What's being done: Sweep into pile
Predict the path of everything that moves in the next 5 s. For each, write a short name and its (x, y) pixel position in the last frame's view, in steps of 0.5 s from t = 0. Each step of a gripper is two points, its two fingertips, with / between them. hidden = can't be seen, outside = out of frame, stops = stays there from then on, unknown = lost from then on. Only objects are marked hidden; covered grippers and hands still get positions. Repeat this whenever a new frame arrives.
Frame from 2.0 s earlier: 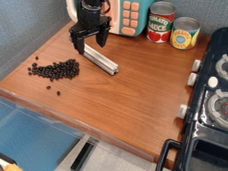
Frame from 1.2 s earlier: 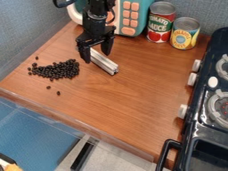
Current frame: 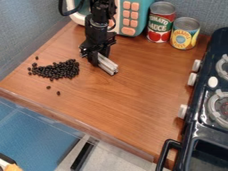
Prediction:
silver aluminum bar: (97, 58) (84, 55) (72, 53) (56, 57) (42, 65) (36, 70) (34, 71) (31, 75) (29, 82) (28, 80) (30, 78)
black robot gripper: (95, 66)/(105, 60) (81, 62)/(92, 57) (66, 59)/(78, 55) (49, 64)/(62, 61) (35, 72)/(48, 69) (29, 76)/(42, 72) (28, 79)/(41, 74) (25, 83)/(38, 77) (23, 89)/(36, 83) (22, 87)/(35, 81) (24, 85)/(36, 79)

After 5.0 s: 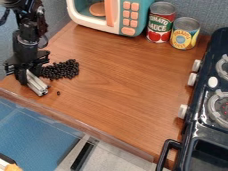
silver aluminum bar: (30, 78) (31, 77) (34, 74) (42, 73) (50, 72) (62, 71) (69, 69) (66, 70) (63, 70) (58, 75) (53, 83)
black beans: (58, 70) (58, 70) (59, 70) (62, 69) (66, 68) (74, 67) (81, 65) (84, 66) (86, 66) stops
black robot gripper: (24, 85)/(36, 79) (24, 83)/(37, 78) (27, 81)/(40, 75) (35, 79)/(47, 74) (44, 78)/(56, 73) (55, 76)/(68, 71) (62, 75)/(74, 70) (60, 76)/(72, 71) (57, 78)/(69, 72) (52, 82)/(65, 77) (46, 89)/(60, 84)

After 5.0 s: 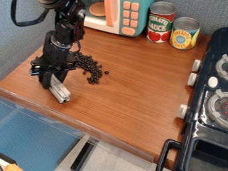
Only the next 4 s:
silver aluminum bar: (53, 83) (48, 84) (43, 85) (46, 81) (53, 73) (59, 69) (65, 68) (55, 70) (50, 73)
black robot gripper: (46, 89)/(60, 84) (41, 89)/(55, 84) (36, 89)/(49, 85) (40, 85)/(52, 80) (49, 77)/(60, 71) (56, 74)/(67, 67) (62, 73)/(72, 67) (52, 75)/(63, 69) (46, 78)/(58, 72)

